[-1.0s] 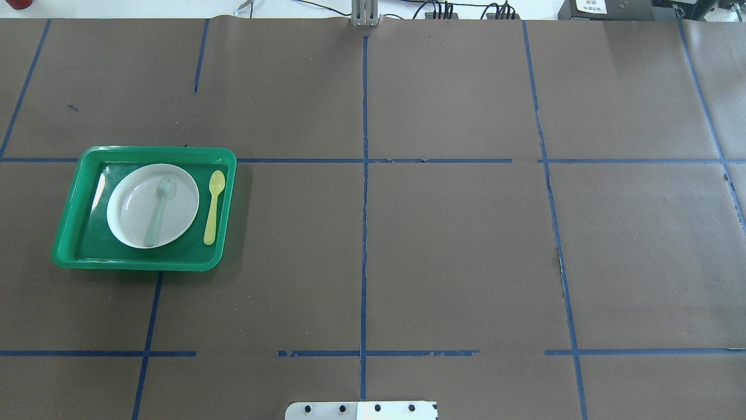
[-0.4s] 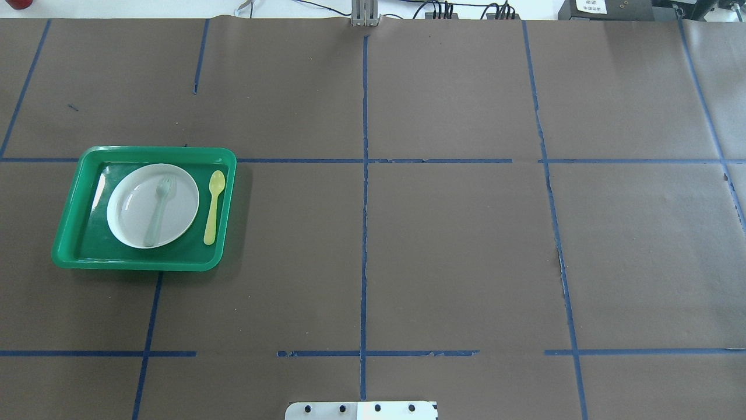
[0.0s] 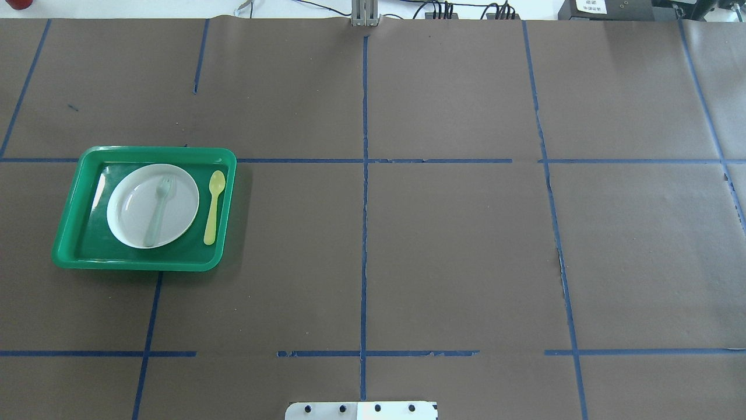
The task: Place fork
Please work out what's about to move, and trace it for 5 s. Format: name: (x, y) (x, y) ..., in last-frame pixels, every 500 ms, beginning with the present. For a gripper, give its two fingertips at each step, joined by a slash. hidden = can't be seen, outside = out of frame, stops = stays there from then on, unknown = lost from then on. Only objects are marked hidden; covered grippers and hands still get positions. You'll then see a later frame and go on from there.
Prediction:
pale green plastic fork: (159, 210) (159, 210) (159, 210) (159, 210) (159, 210) (156, 211) (155, 210) (154, 207) (107, 194) (75, 193) (76, 195)
robot's left gripper: outside (9, 158)/(50, 166) (94, 177)/(131, 186) (133, 199)/(163, 206) (146, 209)/(166, 214) (150, 210)/(163, 214) (154, 211)/(160, 213) (154, 208)/(160, 209) (113, 189)/(119, 190) (71, 194)/(77, 195) (73, 196)/(80, 197)

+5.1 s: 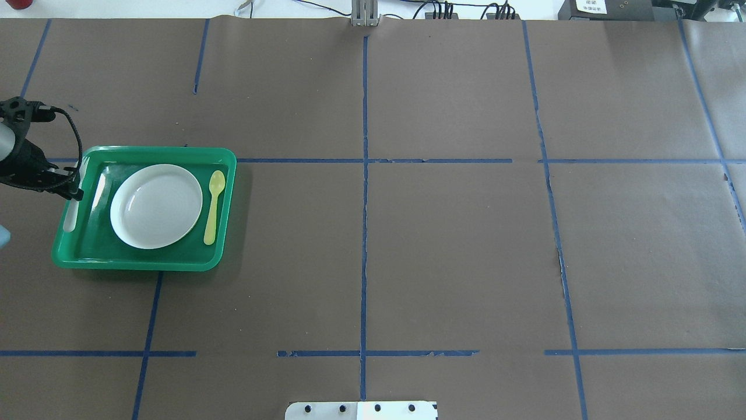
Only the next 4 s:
pale green plastic fork: (77, 195) (81, 196) (90, 200) (92, 203) stops
robot's left gripper: (74, 197)/(81, 197) (80, 196)/(87, 196) (88, 203)/(95, 203) (73, 199)/(110, 201) (30, 158)/(71, 166) outside outside outside outside

